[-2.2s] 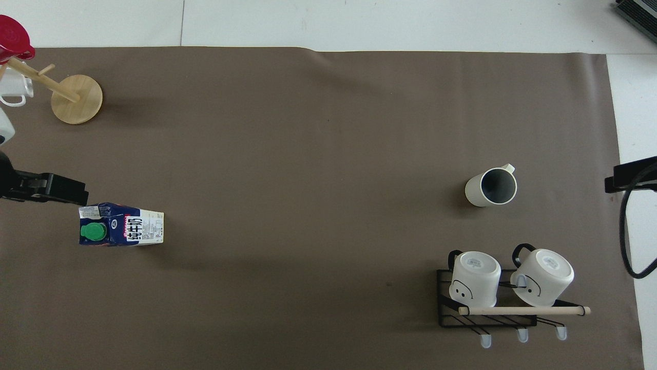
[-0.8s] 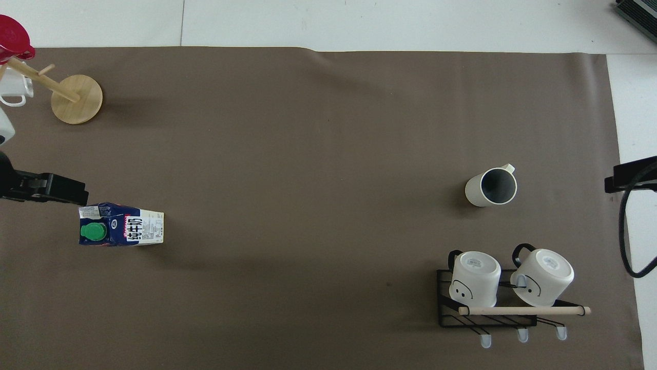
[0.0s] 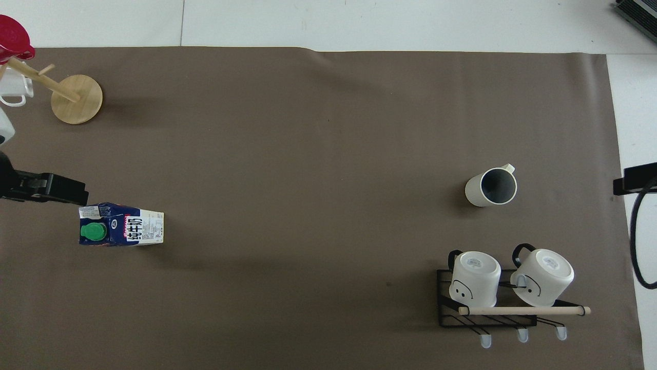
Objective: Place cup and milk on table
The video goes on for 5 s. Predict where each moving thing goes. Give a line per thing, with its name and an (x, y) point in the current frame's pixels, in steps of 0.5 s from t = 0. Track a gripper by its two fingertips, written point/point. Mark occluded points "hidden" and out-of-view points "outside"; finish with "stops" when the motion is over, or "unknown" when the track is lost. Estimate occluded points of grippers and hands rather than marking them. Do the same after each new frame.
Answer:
robot's right gripper: outside/(621, 187) outside/(621, 187) outside/(607, 187) outside/(601, 188) outside/(600, 187) (633, 176)/(573, 173) (582, 162)/(528, 158) (529, 151)/(480, 144) (508, 144)/(464, 138) (508, 175)/(467, 168) (505, 185)/(467, 177)

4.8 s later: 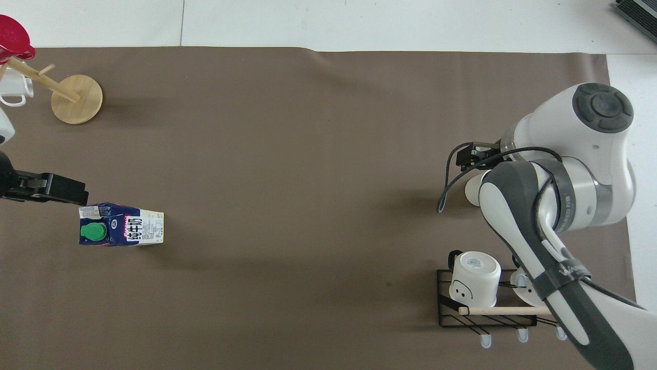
white cup with dark interior: (491, 187) (491, 187) (491, 187) (490, 185) (486, 178) (457, 184) (423, 195) (397, 208) hidden hidden hidden
robot's right gripper: (507, 179)/(468, 172) (505, 184)/(467, 176) (497, 184)/(468, 177) (481, 179)/(480, 178) (476, 169)/(474, 169) (445, 175)/(443, 174) (411, 185)/(409, 185) (384, 199)/(382, 198) (355, 209)/(354, 209) (344, 213)/(342, 212) (344, 214)/(342, 213)

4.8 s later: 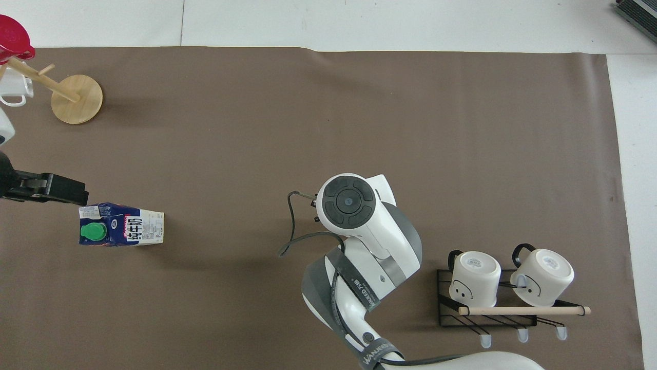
robot's left gripper: (80, 197)/(22, 194) (80, 197)/(22, 194) (80, 197)/(22, 194) (82, 197)/(24, 194) (75, 197)/(16, 195) (61, 200)/(1, 199) (87, 203)/(33, 202) (107, 218)/(58, 218) (118, 220)/(71, 219) (126, 221)/(81, 221) (123, 221)/(88, 221)
robot's right gripper: (344, 214)/(343, 213) (344, 214)/(343, 213) (352, 216)/(336, 209) (366, 207)/(330, 190) (401, 201)/(359, 184) (477, 204)/(428, 190) (557, 205)/(504, 193) (611, 203)/(558, 194) (654, 174)/(598, 165) outside/(623, 167) outside/(620, 180)

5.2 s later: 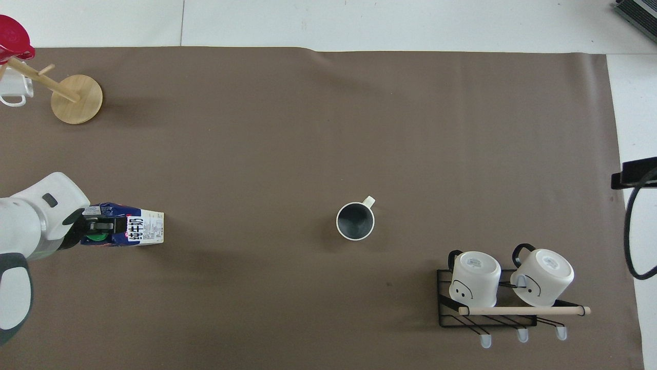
blue milk carton with green cap: (121, 225) (120, 224) (116, 220) (130, 219) (199, 211) (261, 216) (283, 213) (287, 211) stops
robot's left gripper: (121, 221)/(91, 221) (115, 220)/(90, 220) (116, 215)/(91, 216) (158, 209)/(132, 212) (197, 200)/(172, 205) (266, 211)/(243, 217) (284, 207)/(263, 211) (290, 207)/(269, 211) (294, 208)/(273, 212) (305, 204)/(262, 211) (298, 200)/(252, 208)
robot's right gripper: outside/(616, 182) outside/(606, 196) stops

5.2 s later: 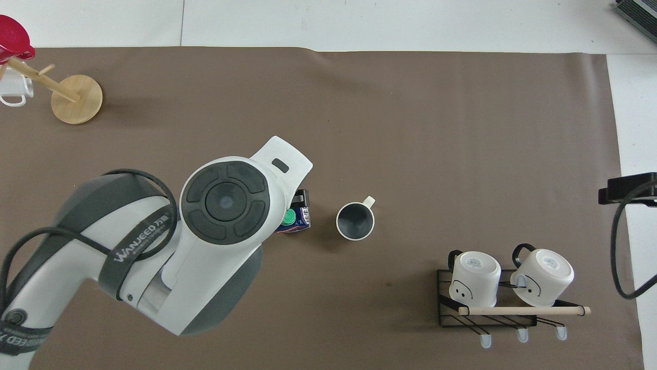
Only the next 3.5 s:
robot's left gripper: (287, 199)/(239, 206) (216, 181)/(162, 185) (142, 170)/(84, 173) (114, 179)/(56, 181) (83, 187)/(22, 186) (81, 189)/(20, 188) (89, 191)/(30, 190) (91, 194)/(32, 193)

